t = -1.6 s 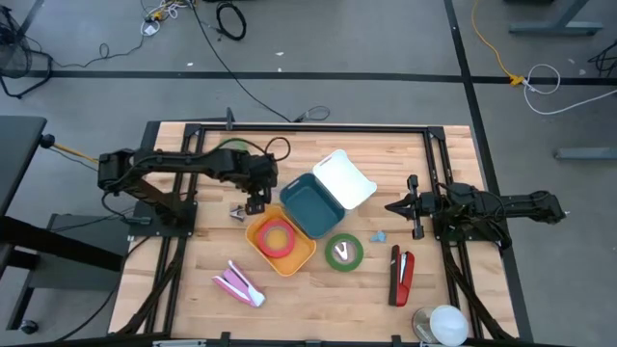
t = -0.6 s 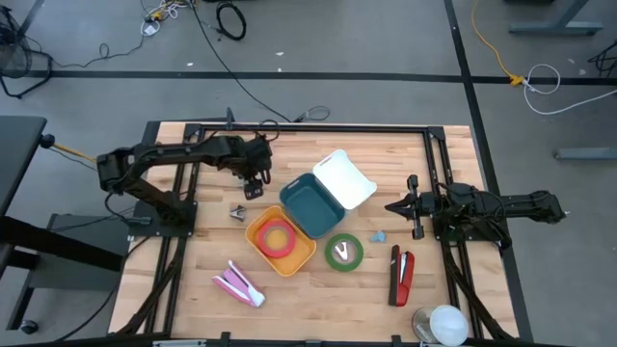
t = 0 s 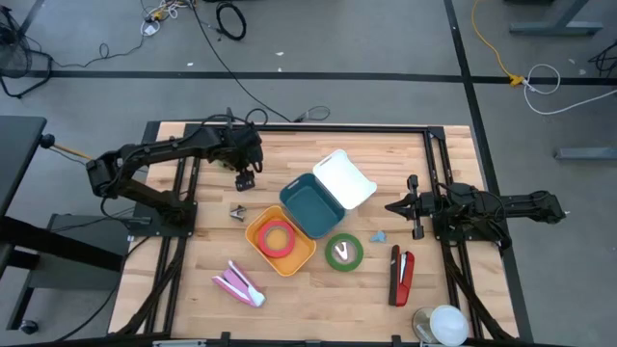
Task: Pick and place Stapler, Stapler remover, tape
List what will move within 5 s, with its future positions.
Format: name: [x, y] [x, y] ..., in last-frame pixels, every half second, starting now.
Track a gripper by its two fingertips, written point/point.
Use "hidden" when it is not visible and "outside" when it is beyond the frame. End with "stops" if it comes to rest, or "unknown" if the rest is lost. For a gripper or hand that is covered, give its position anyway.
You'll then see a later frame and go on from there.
robot's left gripper: [248, 162]/[252, 176] [248, 162]/[252, 177] [246, 164]/[250, 179] [244, 173]/[246, 188] [246, 174]/[246, 189] [242, 167]/[244, 182] [240, 152]/[248, 164] [237, 156]/[247, 166] [234, 159]/[243, 170] stops

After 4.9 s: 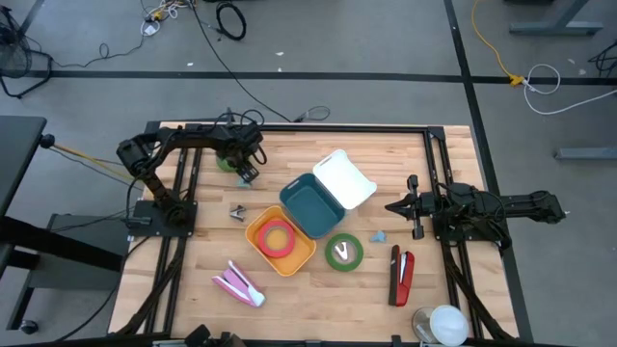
green tape roll: [231, 156] [233, 154] [234, 151] hidden [276, 161] [283, 195] [279, 217] [277, 229] [274, 234] [275, 239] [274, 242]
robot's left gripper: [237, 162]/[242, 167] [235, 158]/[239, 163] [241, 157]/[245, 162] [263, 151]/[266, 157] [278, 173]/[279, 180] [281, 207]/[279, 215] [273, 231]/[270, 239] [271, 240]/[267, 247] [266, 242]/[262, 248] [268, 245]/[261, 256] [274, 245]/[265, 258]

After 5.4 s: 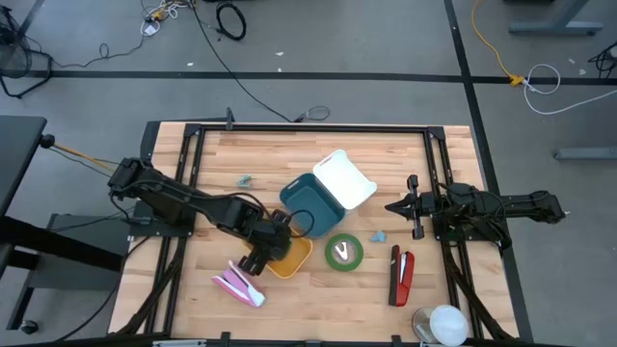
robot's left gripper: [283, 244]/[274, 258] [291, 248]/[282, 262] [300, 249]/[291, 265] [291, 221]/[285, 237] [280, 201]/[277, 217] [287, 195]/[285, 211] [275, 184]/[275, 199] [262, 173]/[263, 187] [264, 156]/[268, 169] [262, 155]/[267, 168] [252, 162]/[255, 174]

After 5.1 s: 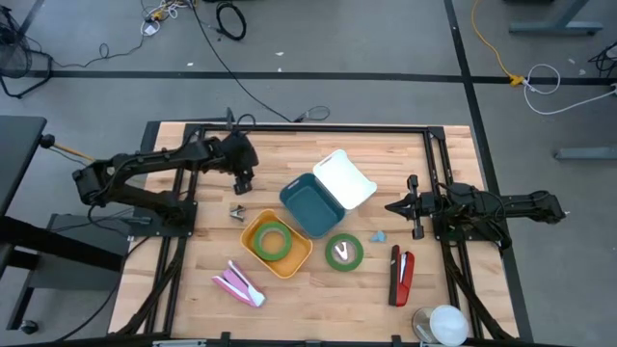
robot's left gripper: [251, 163]/[254, 176] [248, 166]/[250, 181] [248, 166]/[250, 186] [247, 171]/[249, 191] [246, 175]/[248, 194] [246, 176]/[248, 193] [246, 177]/[248, 191] [247, 180]/[248, 189] [248, 181]/[248, 189] [255, 172]/[256, 180] [276, 154]/[277, 162]

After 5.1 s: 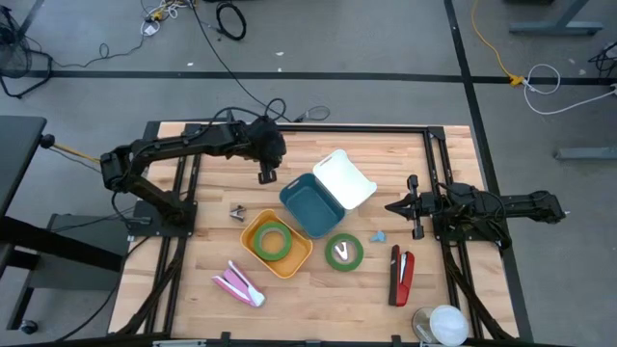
teal staple remover: hidden [284, 162] [284, 162] [287, 167] [293, 179] [299, 187] [300, 193] [301, 196] [301, 196] [302, 203] [306, 210]
robot's left gripper: [279, 154]/[280, 162] [291, 158]/[291, 167] [291, 160]/[292, 168] [292, 161]/[292, 170] [301, 179]/[300, 188] [306, 186]/[305, 194] [307, 193]/[305, 201] [307, 193]/[305, 201] [307, 194]/[305, 202] [308, 192]/[305, 208] [307, 187]/[304, 205]

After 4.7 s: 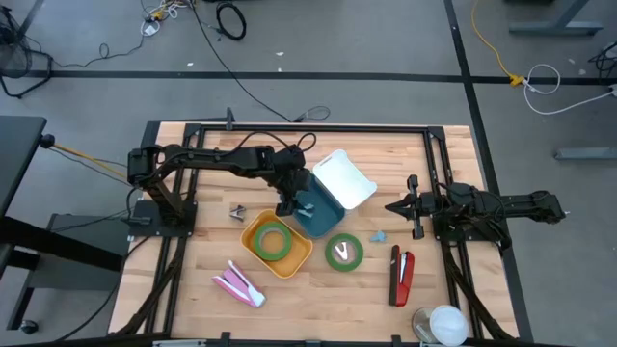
robot's left gripper: [308, 191]/[304, 209] [303, 180]/[301, 199] [288, 177]/[288, 197] [277, 171]/[277, 191] [260, 169]/[262, 189] [243, 178]/[244, 198] [244, 196]/[242, 215] [241, 192]/[235, 210] [240, 202]/[232, 219] [242, 203]/[236, 221] [243, 202]/[238, 223]

